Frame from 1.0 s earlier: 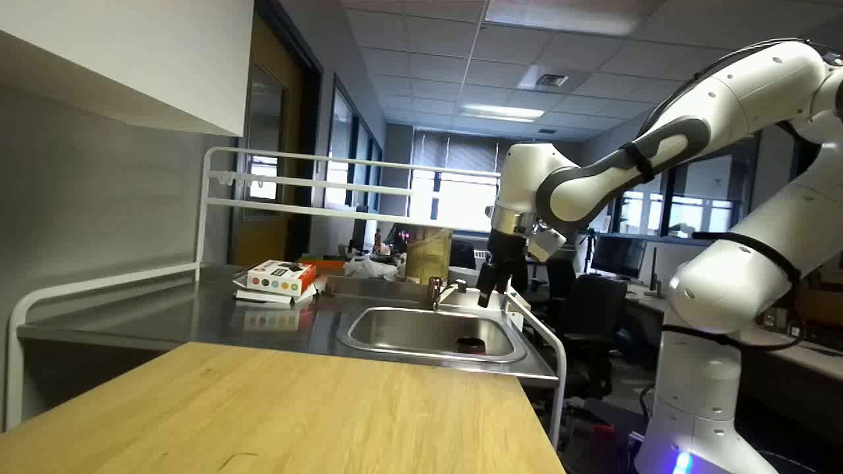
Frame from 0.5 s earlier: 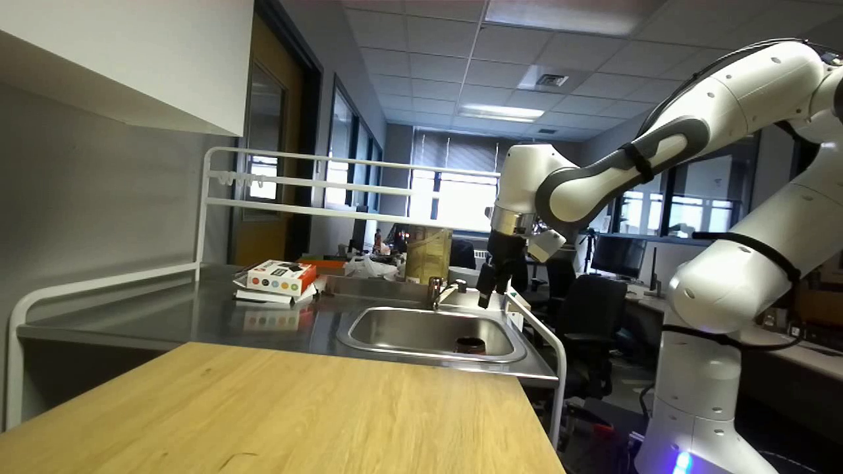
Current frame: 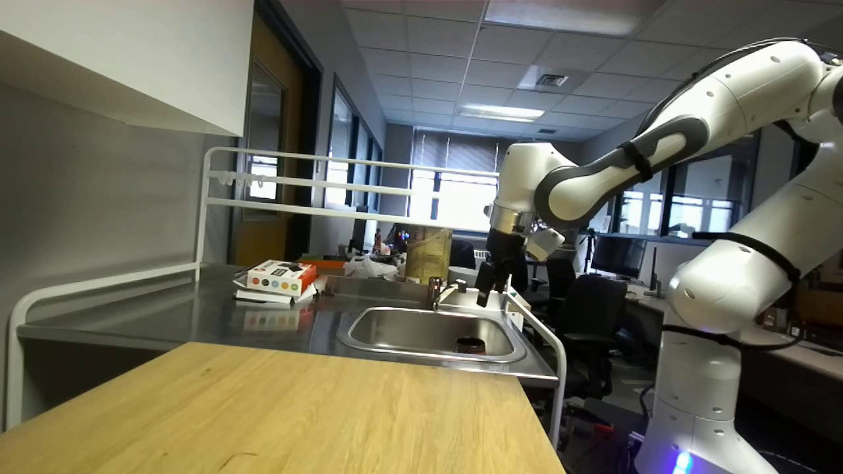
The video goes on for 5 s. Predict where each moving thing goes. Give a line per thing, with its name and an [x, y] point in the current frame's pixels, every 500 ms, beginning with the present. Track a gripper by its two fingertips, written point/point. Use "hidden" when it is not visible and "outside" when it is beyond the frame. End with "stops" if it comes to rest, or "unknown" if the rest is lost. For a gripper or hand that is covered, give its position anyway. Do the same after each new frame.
gripper: [498, 290]/[482, 302] [492, 275]/[472, 285] [482, 263]/[456, 267] [474, 272]/[446, 272] [472, 280]/[445, 280] [464, 289]/[436, 289] [457, 296]/[440, 296] [452, 298]/[449, 298] [453, 299]/[450, 299] [457, 301]/[454, 301] [464, 302]/[461, 302]

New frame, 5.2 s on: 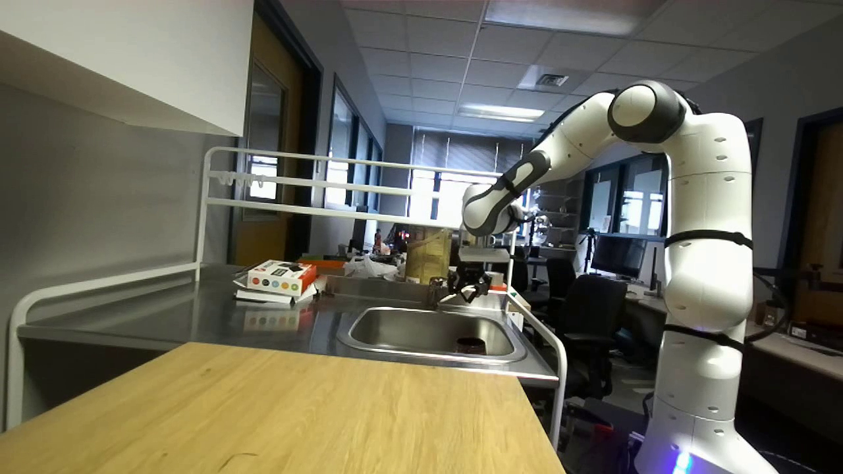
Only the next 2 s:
gripper: [470, 304]/[467, 304] [471, 304]/[468, 304] [478, 303]/[466, 303] [495, 296]/[468, 296] [496, 287]/[468, 285]

